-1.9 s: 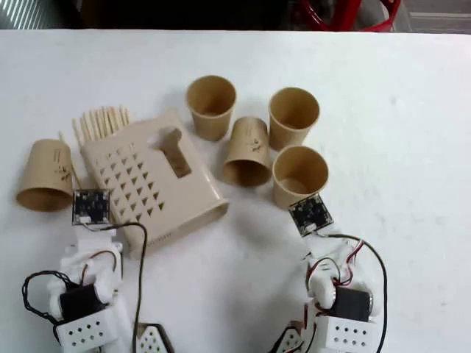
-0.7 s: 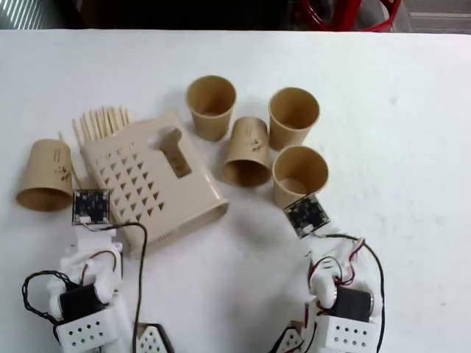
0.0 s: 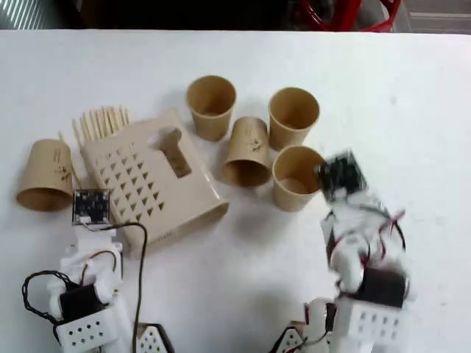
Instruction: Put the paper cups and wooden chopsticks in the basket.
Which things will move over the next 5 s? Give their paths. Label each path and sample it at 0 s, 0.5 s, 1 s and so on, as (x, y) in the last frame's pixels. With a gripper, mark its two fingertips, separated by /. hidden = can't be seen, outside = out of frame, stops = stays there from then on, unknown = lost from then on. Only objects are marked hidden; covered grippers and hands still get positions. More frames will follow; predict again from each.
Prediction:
beige plastic basket: (153, 182) (153, 182) (153, 182) (155, 182) (155, 182) (155, 182) (155, 182) (154, 179) (153, 165) (149, 140) (112, 109)
brown paper cup: (46, 176) (46, 176) (46, 176) (46, 176) (46, 176) (46, 176) (46, 176) (45, 176) (44, 176) (44, 176) (30, 176)
brown paper cup: (211, 107) (211, 107) (211, 107) (211, 107) (211, 107) (211, 107) (211, 107) (211, 107) (211, 107) (212, 101) (195, 88)
brown paper cup: (247, 152) (247, 152) (247, 152) (247, 152) (247, 152) (247, 152) (247, 152) (247, 152) (249, 149) (245, 135) (240, 128)
pile of wooden chopsticks: (105, 162) (105, 162) (105, 162) (105, 162) (105, 162) (105, 162) (105, 162) (105, 162) (105, 162) (104, 162) (87, 161)
left gripper: (100, 232)/(107, 232) (102, 232)/(109, 232) (103, 232)/(111, 232) (109, 231)/(116, 232) (54, 213)/(86, 217) (34, 165)/(75, 175) (95, 112)/(123, 130) (133, 106)/(152, 123) (140, 109)/(150, 118) (128, 89)/(135, 95) (95, 61)/(102, 66)
right gripper: (330, 207)/(338, 204) (322, 212)/(329, 208) (313, 216)/(320, 212) (305, 223)/(313, 218) (306, 228)/(313, 224) (306, 231)/(313, 227) (303, 233)/(309, 229) stops

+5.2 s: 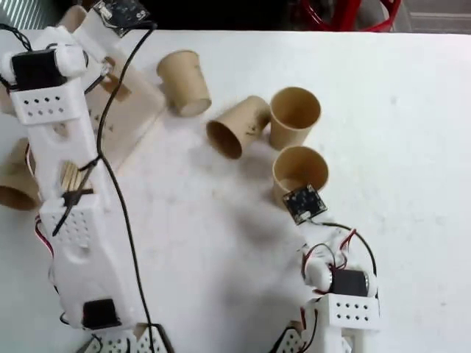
beige plastic basket: (90, 97) (80, 88) (128, 156) (153, 163) (163, 171) (163, 171) (163, 171) (163, 171) (161, 166) (156, 150) (149, 146)
pile of wooden chopsticks: (77, 160) (68, 157) stops
left gripper: (80, 50)/(86, 56) (69, 39)/(76, 45) (131, 115)/(138, 121) (166, 132)/(172, 139) (175, 138)/(188, 152) (158, 125)/(190, 152) (88, 100)/(135, 135) (96, 105)/(138, 140) (115, 121)/(140, 143) (130, 129)/(137, 135) (114, 125)/(124, 128)

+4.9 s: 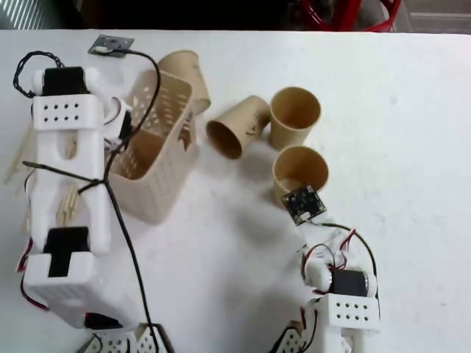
left gripper: (121, 128)/(128, 131) (89, 114)/(110, 119) (19, 125)/(38, 120) outside outside outside outside outside outside outside outside

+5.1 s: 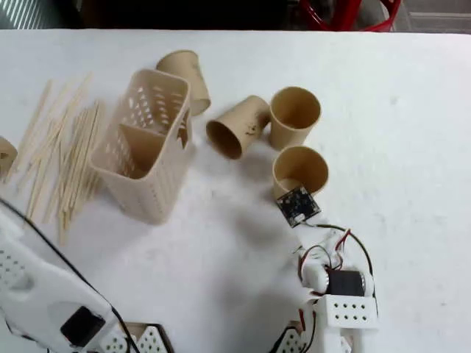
left gripper: outside outside outside outside outside outside (0, 203)/(6, 187) (0, 195)/(9, 181) (0, 185)/(10, 173) (0, 178)/(7, 172) (4, 164)/(6, 160)

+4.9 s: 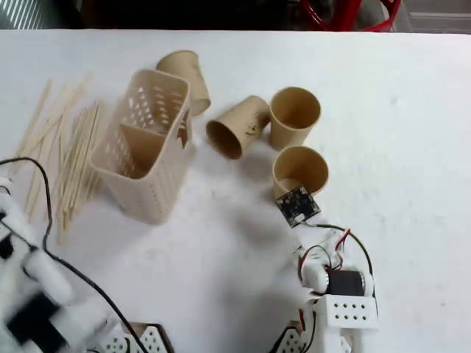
brown paper cup: hidden (9, 141) (103, 72) (132, 54) (125, 66) (130, 86) (140, 94) (150, 103) stops
left gripper: (0, 166)/(0, 162) (20, 157)/(29, 155) (116, 82)/(124, 84) (145, 69)/(153, 71) (141, 80)/(148, 83) (142, 94)/(152, 98) (133, 89)/(156, 96) (124, 83)/(160, 94) (39, 99)/(85, 106) (44, 175)/(73, 174) (71, 208)/(86, 206)
right gripper: (297, 235)/(303, 231) (297, 235)/(303, 231) (297, 235)/(303, 231) (297, 235)/(303, 231) (297, 235)/(303, 231) (297, 235)/(303, 231) (297, 235)/(303, 231) (297, 235)/(303, 231) (301, 233)/(307, 229) (315, 219)/(322, 216) (312, 183)/(325, 176)

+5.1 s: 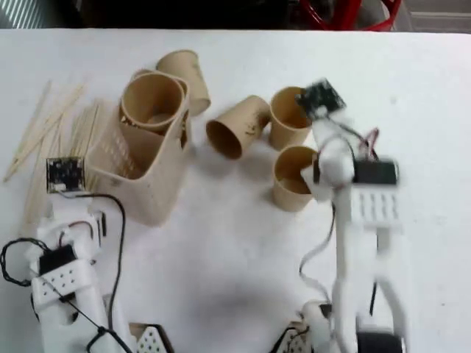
brown paper cup: (299, 177) (299, 177) (305, 182) (269, 170) (205, 147) (164, 122) (160, 95) (169, 102) (169, 103) (165, 96) (162, 96)
right gripper: (310, 175)/(325, 167) (306, 179)/(329, 169) (317, 185)/(331, 180) (290, 174)/(297, 170) (229, 152)/(237, 146) (190, 126)/(198, 120) (183, 96)/(190, 90) (191, 101)/(203, 92) (183, 106)/(205, 89) (171, 102)/(197, 84) (170, 99)/(197, 81)

